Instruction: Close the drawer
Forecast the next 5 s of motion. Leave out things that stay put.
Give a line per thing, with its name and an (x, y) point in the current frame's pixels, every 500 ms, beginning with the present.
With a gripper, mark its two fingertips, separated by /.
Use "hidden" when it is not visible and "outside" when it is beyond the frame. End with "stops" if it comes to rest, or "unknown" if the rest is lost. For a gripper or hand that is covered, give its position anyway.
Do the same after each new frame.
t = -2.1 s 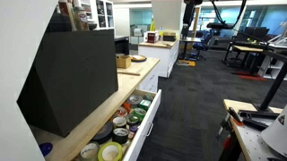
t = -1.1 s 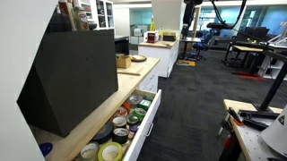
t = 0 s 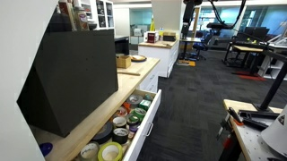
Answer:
black two-finger gripper: (182, 36)/(185, 39) (177, 48)/(182, 52) (169, 60)/(177, 65) (165, 66)/(175, 71) (163, 71)/(174, 76) (156, 85)/(168, 91) (147, 98)/(162, 105) (143, 106)/(160, 114) (143, 109)/(161, 117) (143, 116)/(161, 122) (143, 122)/(161, 127)

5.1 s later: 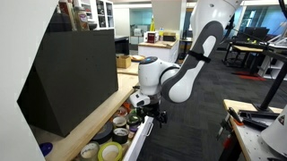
white drawer with tape rolls: (126, 128) (126, 128) (126, 128) (126, 128) (126, 128) (122, 127) (117, 126) (113, 125) stops
black two-finger gripper: (143, 123)/(161, 128) (140, 126)/(156, 131) (137, 130)/(151, 134) (136, 133)/(146, 136) (138, 134)/(142, 135) (133, 132)/(137, 134) (125, 130)/(130, 131) (120, 128)/(125, 129) (117, 126)/(124, 128) (116, 124)/(126, 126) (119, 121)/(128, 125)

